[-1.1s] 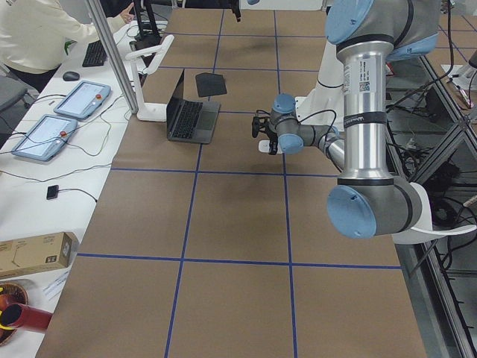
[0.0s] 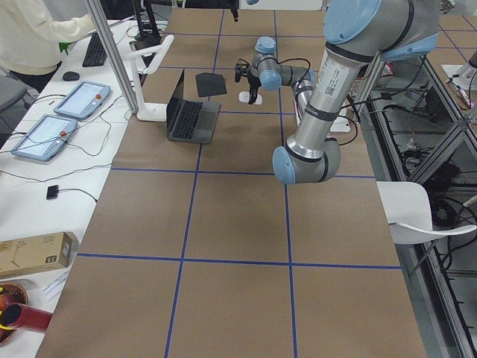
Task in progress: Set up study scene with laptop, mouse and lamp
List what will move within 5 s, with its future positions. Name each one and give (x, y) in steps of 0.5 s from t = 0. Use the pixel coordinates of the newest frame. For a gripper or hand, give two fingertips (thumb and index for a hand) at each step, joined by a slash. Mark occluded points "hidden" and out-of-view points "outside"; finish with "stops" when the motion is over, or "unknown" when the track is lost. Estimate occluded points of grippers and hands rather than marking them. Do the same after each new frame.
white computer mouse: (250, 98) (240, 82) (229, 72) (223, 72) (219, 73) (216, 75) (214, 80) (212, 84) stops
hand on the left: outside (15, 79)/(14, 84) (22, 71)/(19, 75) (26, 67)/(23, 71) (28, 65)/(25, 69) (26, 64)/(23, 68) (16, 66)/(14, 70) (7, 67)/(5, 71) (7, 68)/(5, 72) (11, 67)/(9, 72) (16, 67)/(13, 72)
hand on the right: outside (58, 47)/(60, 52) (44, 43)/(46, 48) outside outside outside outside (52, 52)/(58, 61) (51, 51)/(56, 59) (48, 48)/(52, 55) (46, 46)/(49, 51)
robot's left gripper: (250, 104)/(250, 94) (240, 89)/(239, 80) (230, 78)/(229, 69) (223, 76)/(221, 68) (220, 79)/(218, 71) (217, 77)/(215, 69) (216, 74)/(214, 65) (215, 72)/(213, 63) (219, 77)/(218, 66) (228, 89)/(227, 78) (228, 104)/(228, 92)

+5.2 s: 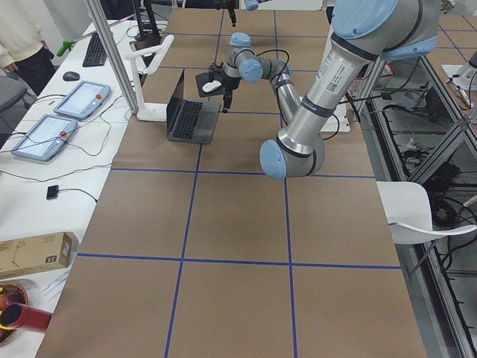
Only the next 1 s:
robot's left gripper: (225, 110)/(226, 98) (213, 129)/(215, 116) (200, 150)/(205, 136)

